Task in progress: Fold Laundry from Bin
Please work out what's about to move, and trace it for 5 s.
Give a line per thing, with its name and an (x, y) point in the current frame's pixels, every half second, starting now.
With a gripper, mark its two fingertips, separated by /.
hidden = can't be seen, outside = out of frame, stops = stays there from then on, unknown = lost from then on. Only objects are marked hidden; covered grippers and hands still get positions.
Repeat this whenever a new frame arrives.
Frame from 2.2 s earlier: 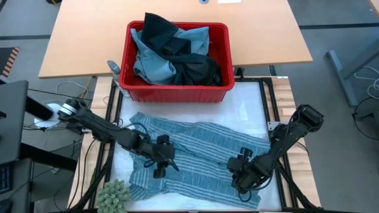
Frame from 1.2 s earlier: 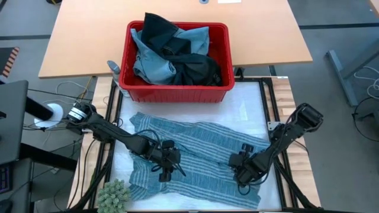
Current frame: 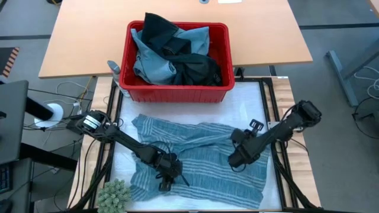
blue striped shirt: (197, 163) (198, 163) (200, 164) (199, 164) (199, 164) (199, 164) (199, 164) (199, 164) (197, 158) (194, 152) (194, 152)
red plastic bin of clothes: (176, 61) (176, 61) (176, 61) (176, 61) (176, 61) (176, 61) (176, 61) (176, 61) (177, 59) (179, 55) (181, 50)
robot's left gripper: (172, 176)/(171, 182) (165, 184)/(165, 190) (161, 187)/(163, 192) (166, 177)/(167, 182) (164, 155)/(163, 162) (167, 161)/(164, 171) (166, 156)/(164, 163) (162, 155)/(162, 155) (159, 103)/(159, 103) (153, 76)/(153, 77) (153, 93)/(155, 97)
robot's right gripper: (246, 131)/(246, 131) (244, 114)/(244, 114) (242, 101)/(244, 98) (233, 106)/(239, 100) (228, 134)/(233, 127) (231, 144)/(236, 136) (232, 148)/(237, 141) (233, 162)/(237, 154) (231, 166)/(234, 160) (228, 169)/(231, 163) (227, 168)/(231, 162)

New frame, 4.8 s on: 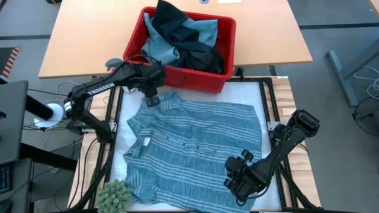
robot's left gripper: (153, 87)/(154, 91) (165, 118)/(165, 120) (157, 129)/(157, 129) (151, 135)/(151, 135) (147, 146)/(147, 146) (144, 154)/(144, 154) (156, 143)/(156, 143) (150, 153)/(150, 153) (150, 154)/(150, 154) (160, 113)/(162, 116) (151, 99)/(157, 100)
robot's right gripper: (227, 168)/(231, 163) (225, 162)/(230, 157) (230, 146)/(230, 146) (238, 144)/(238, 144) (238, 133)/(238, 133) (229, 133)/(229, 133) (230, 141)/(230, 141) (237, 153)/(237, 153) (237, 148)/(238, 147) (242, 118)/(248, 115) (247, 103)/(256, 99)

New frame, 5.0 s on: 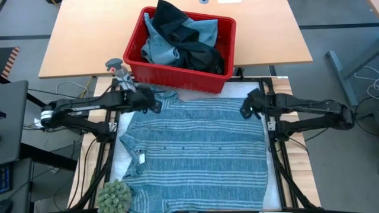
robot's left gripper: (150, 99)/(156, 101) (154, 101)/(159, 103) (155, 100)/(159, 103) (147, 99)/(152, 101) (146, 106)/(151, 108) (142, 101)/(147, 103) (145, 103)/(150, 104) (143, 96)/(148, 97) (146, 99)/(150, 100) (149, 101)/(149, 101) (149, 102)/(149, 102)
robot's right gripper: (247, 103)/(255, 99) (240, 97)/(245, 91) (239, 101)/(242, 94) (239, 102)/(242, 95) (239, 102)/(242, 95) (239, 102)/(242, 95) (240, 102)/(242, 96) (240, 102)/(242, 95) (240, 102)/(242, 95) (241, 103)/(243, 97) (242, 103)/(243, 103)

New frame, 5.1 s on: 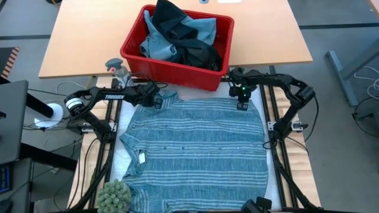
robot's right gripper: (242, 102)/(242, 102) (241, 98)/(241, 98) (239, 97)/(241, 94) (241, 103)/(243, 96) (237, 106)/(239, 99) (239, 105)/(240, 104) (240, 100)/(240, 100) (240, 100)/(240, 100) (242, 104)/(242, 103) (246, 114)/(246, 113) (245, 121)/(245, 121)

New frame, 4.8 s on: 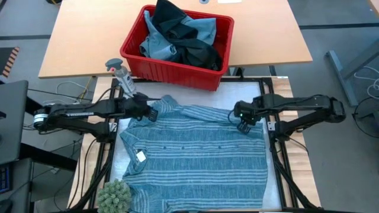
blue striped shirt: (195, 157) (195, 162) (195, 164) stops
robot's left gripper: (153, 108)/(153, 108) (152, 112)/(152, 112) (152, 121)/(152, 121) (150, 126)/(150, 126) (152, 132)/(152, 132) (152, 136)/(152, 136) (151, 137)/(151, 137) (147, 144)/(149, 151) (139, 135)/(144, 143) stops
robot's right gripper: (245, 120)/(245, 119) (246, 125)/(246, 125) (251, 133)/(251, 133) (251, 137)/(252, 137) (246, 145)/(248, 142) (233, 148)/(235, 142) (206, 133)/(207, 127) (202, 137)/(203, 131) (198, 134)/(198, 128) (182, 134)/(182, 128) (178, 135)/(178, 130)

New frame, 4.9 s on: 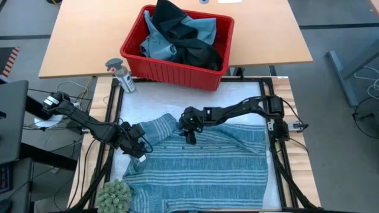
robot's left gripper: (140, 136)/(145, 143) (140, 135)/(145, 143) (140, 134)/(145, 142) (140, 134)/(145, 142) (140, 135)/(145, 142) (140, 138)/(144, 146) (151, 136)/(156, 143) (149, 140)/(154, 148) (147, 140)/(152, 147) (144, 140)/(150, 147) (144, 141)/(149, 148)
robot's right gripper: (179, 136)/(179, 130) (178, 133)/(178, 129) (178, 132)/(178, 128) (178, 133)/(178, 129) (178, 136)/(178, 136) (181, 145)/(181, 145) (182, 147)/(181, 144) (196, 139)/(195, 135) (213, 140)/(213, 139) (226, 140)/(226, 138) (252, 162)/(253, 156)

